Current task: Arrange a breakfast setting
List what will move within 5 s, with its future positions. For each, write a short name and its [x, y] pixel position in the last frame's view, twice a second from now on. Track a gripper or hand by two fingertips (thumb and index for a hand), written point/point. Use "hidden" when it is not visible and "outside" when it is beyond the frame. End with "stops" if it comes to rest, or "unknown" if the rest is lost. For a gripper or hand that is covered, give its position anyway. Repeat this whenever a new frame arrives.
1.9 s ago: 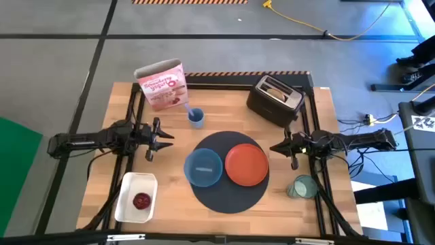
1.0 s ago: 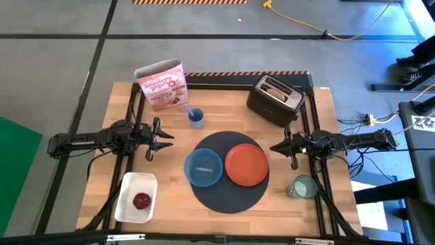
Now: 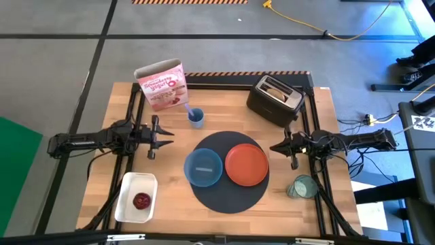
robot's left gripper: [175, 136]/[174, 142] [174, 130]/[174, 135] [173, 125]/[173, 130] [172, 121]/[173, 125] [165, 106]/[169, 112] [136, 88]/[150, 96] [132, 84]/[148, 92] [130, 83]/[145, 90] [134, 86]/[148, 93] [142, 90]/[154, 98] [158, 99]/[166, 108]
robot's right gripper: [270, 149]/[270, 149] [271, 145]/[271, 145] [274, 125]/[274, 124] [274, 123]/[277, 117] [274, 123]/[278, 116] [275, 122]/[279, 114] [277, 122]/[283, 111] [276, 119]/[283, 106] [265, 118]/[272, 104] [230, 101]/[235, 86] [206, 87]/[210, 71]

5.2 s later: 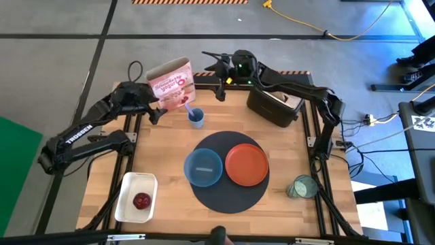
pink cereal box: [171, 84] [174, 84] [176, 83] [178, 82] [179, 82] [184, 82] [192, 83] [195, 84] [197, 81] [200, 79] [201, 78]
purple-handled spoon: [191, 113] [191, 113] [191, 113] [191, 113] [191, 113] [191, 113] [191, 113] [191, 113] [191, 113] [191, 113] [189, 126]
human hand: [227, 244]/[225, 236] [225, 242]/[223, 235] [223, 240]/[221, 233] [221, 239]/[220, 231] [221, 238]/[220, 230] [222, 239]/[220, 231] [225, 233]/[222, 223] [230, 219]/[227, 208] [234, 226]/[231, 217] [237, 233]/[234, 226] [241, 237]/[240, 231]
robot's left gripper: [159, 100]/[168, 111] [147, 93]/[160, 102] [146, 87]/[160, 95] [160, 91]/[171, 100] [159, 88]/[171, 97] [166, 87]/[177, 96] [175, 94]/[182, 102] [178, 96]/[183, 105] [178, 95]/[183, 104] [171, 86]/[178, 95] [169, 80]/[175, 91]
robot's right gripper: [202, 85]/[205, 70] [200, 79]/[203, 64] [202, 89]/[202, 75] [205, 95]/[202, 80] [206, 94]/[204, 79] [206, 95]/[203, 80] [204, 84]/[204, 69] [208, 75]/[209, 63] [211, 74]/[211, 71] [214, 68]/[214, 68] [218, 70]/[218, 70]

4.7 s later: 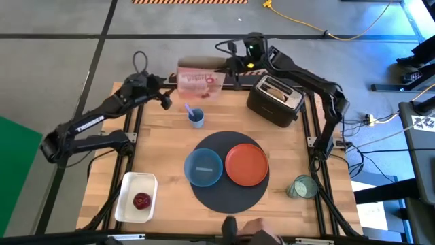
pink cereal box: [200, 78] [201, 77] [202, 76] [201, 79] [200, 85] [200, 88] [200, 90] [200, 92] [198, 101] [194, 112] [190, 120]
light blue cup: [196, 118] [193, 127] [190, 136] stops
purple-handled spoon: [191, 113] [188, 135] [185, 158] [184, 162] stops
human hand: [238, 235]/[236, 230] [243, 238]/[242, 232] [249, 240]/[248, 234] [248, 243]/[247, 238] [253, 244]/[255, 241] outside outside outside outside outside outside
robot's left gripper: [167, 79]/[175, 89] [167, 76]/[174, 87] [170, 80]/[176, 92] [179, 85]/[183, 96] [184, 91]/[187, 101] [185, 95]/[186, 100] [183, 97]/[184, 101] [183, 98]/[184, 103] [182, 98]/[183, 103] [178, 111]/[178, 115] [159, 116]/[158, 121]
robot's right gripper: [215, 71]/[215, 71] [220, 62]/[220, 62] [222, 62]/[222, 62] [221, 68]/[221, 68] [218, 78]/[218, 78] [223, 81]/[222, 74] [246, 103]/[251, 93] [235, 125]/[242, 117] [230, 106]/[236, 99] [236, 112]/[241, 103] [245, 116]/[250, 108]

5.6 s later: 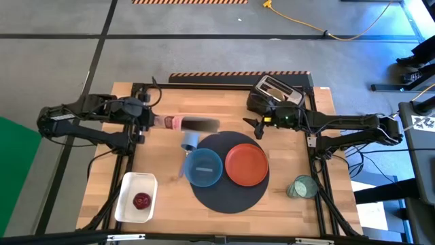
pink cereal box: [185, 124] [184, 134] [184, 143] [183, 145] [182, 142] [180, 139] [183, 143] [184, 142] [184, 144] [183, 142] [181, 139]
robot's left gripper: [160, 119]/[160, 123] [158, 127]/[157, 132] [161, 129]/[159, 133] [163, 131]/[160, 135] [168, 124]/[165, 127] [170, 125]/[166, 126] [175, 130]/[171, 131] [176, 130]/[172, 131] [175, 131]/[172, 132] [173, 130]/[170, 132] [172, 125]/[168, 126]

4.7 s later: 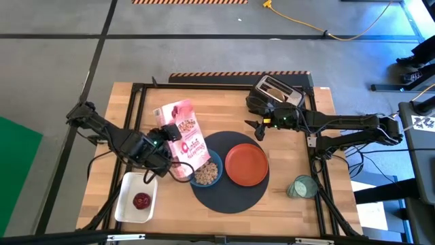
pink cereal box: [181, 140] [180, 138] [179, 139] [178, 126] [171, 96] [159, 86] [156, 86] [157, 85] [161, 86] [163, 86] [159, 85]
robot's left gripper: [173, 126]/[170, 127] [171, 125]/[168, 126] [167, 127]/[164, 130] [154, 119]/[153, 124] [155, 105]/[157, 109] [155, 107]/[159, 109] [150, 104]/[154, 105] [158, 104]/[162, 106] [159, 105]/[163, 107] [155, 101]/[163, 105] [152, 97]/[163, 103]

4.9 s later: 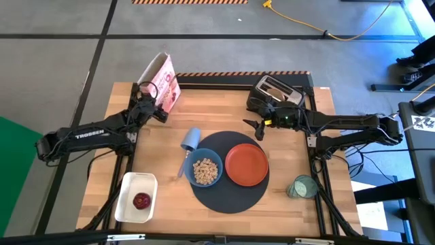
purple-handled spoon: [184, 162] [184, 162] [184, 162] [184, 162] [184, 162] [184, 162] [184, 162] [184, 162] [185, 162] [183, 160] [175, 163]
robot's left gripper: [153, 99]/[163, 104] [151, 90]/[162, 96] [148, 76]/[159, 84] [147, 78]/[158, 86] [147, 73]/[158, 81] [169, 90]/[173, 102] [191, 128]/[191, 138] [188, 142]/[187, 151] [186, 136]/[186, 144] [186, 137]/[186, 138] [185, 135]/[185, 135]

